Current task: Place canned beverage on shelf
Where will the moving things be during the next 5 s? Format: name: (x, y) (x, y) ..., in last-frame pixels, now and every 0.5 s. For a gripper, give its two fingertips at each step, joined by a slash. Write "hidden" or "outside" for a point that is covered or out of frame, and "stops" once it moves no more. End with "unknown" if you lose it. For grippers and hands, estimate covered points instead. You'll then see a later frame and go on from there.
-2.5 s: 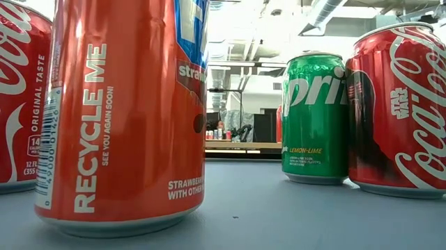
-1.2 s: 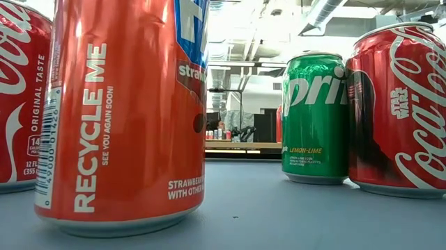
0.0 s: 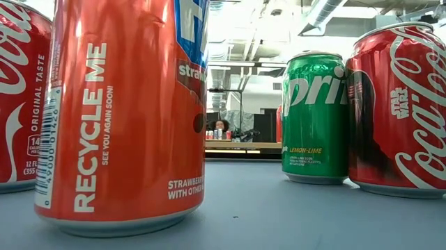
red strawberry Fanta can: (125, 108) (141, 94) (157, 79) (185, 60) (262, 22) (250, 49) (244, 74) (241, 100) (235, 111) (229, 114) (227, 116)
left gripper: outside outside outside outside outside (229, 47)/(244, 39) (229, 62)/(242, 55) (228, 88)/(240, 83) (223, 100)/(235, 96) (218, 103)/(230, 99) (216, 105)/(229, 101)
right gripper: outside outside outside outside outside outside outside (300, 15)/(298, 13) (300, 19)/(298, 17) (300, 23)/(298, 21) (300, 25)/(298, 23)

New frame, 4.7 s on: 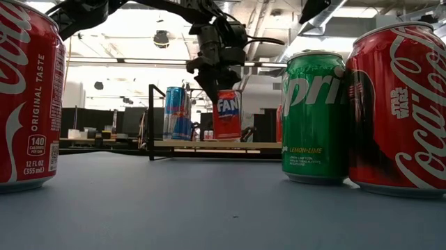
left gripper: (216, 105)/(229, 101) (217, 106)/(229, 101) (219, 106)/(230, 102) (222, 106)/(232, 102) (224, 105)/(233, 101) (226, 101)/(234, 99) (226, 81)/(232, 79) (197, 32)/(202, 24) outside outside outside
right gripper: (300, 25)/(298, 23) (300, 26)/(298, 24) (299, 25)/(297, 22) (298, 24)/(296, 22) (298, 24)/(296, 22) (297, 24)/(296, 22) (292, 27)/(290, 25) (265, 47)/(264, 44) (243, 69)/(241, 66) (227, 89)/(224, 86) (231, 95)/(225, 91)

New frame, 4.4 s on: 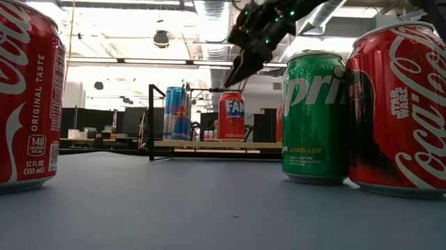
red strawberry Fanta can: (231, 117) (231, 117) (231, 117) (232, 117) (253, 100) (280, 86) (294, 103) hidden hidden hidden hidden
right gripper: (226, 87)/(224, 85) (230, 94)/(225, 90) (233, 100)/(226, 94) (232, 103)/(229, 97) (251, 86)/(250, 80) (276, 70)/(276, 66) (295, 90)/(292, 85) (300, 97)/(297, 93) (303, 102)/(299, 98) stops

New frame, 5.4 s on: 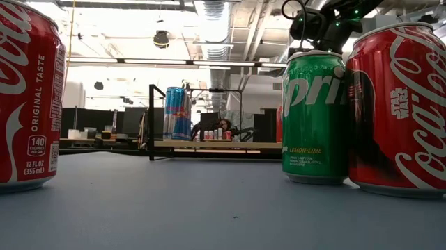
green Sprite can: (316, 117) (316, 117) (316, 117) (316, 117) (316, 117) (316, 117) (316, 117) (315, 117) (314, 117) (307, 100) (286, 67)
left gripper: outside outside (171, 29)/(167, 28) (201, 28)/(196, 28) (251, 28)/(244, 29) (299, 30)/(290, 33) (325, 35)/(313, 49) (319, 52)/(306, 73) (317, 70)/(307, 81) (313, 57)/(301, 68) (292, 28)/(280, 39)
right gripper: (307, 104)/(296, 99) (310, 76)/(300, 71) outside outside outside outside outside outside outside outside outside

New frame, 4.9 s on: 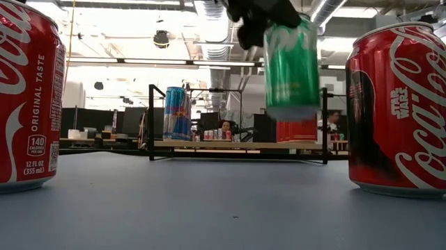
green Sprite can: (292, 67) (265, 68) (254, 87) (256, 105) (260, 113) (262, 118) (264, 120) stops
left gripper: (298, 24)/(286, 36) (270, 43)/(260, 50) (258, 69)/(248, 73) (260, 90)/(251, 92) (265, 99)/(256, 100) (267, 104)/(258, 106) (268, 106)/(259, 107) (268, 105)/(260, 106) (268, 103)/(260, 105) (267, 102)/(257, 104) (265, 92)/(251, 95)

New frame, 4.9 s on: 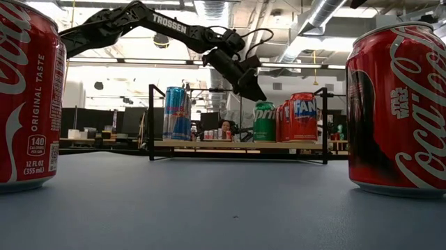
green Sprite can: hidden hidden hidden hidden hidden hidden hidden hidden hidden (300, 130) (281, 125)
left gripper: (266, 100)/(252, 103) (259, 60)/(251, 66) outside outside outside outside outside outside outside outside outside
right gripper: (353, 9)/(351, 7) outside outside outside outside outside outside outside (378, 105)/(371, 99) (316, 107)/(307, 99) (284, 102)/(279, 94)

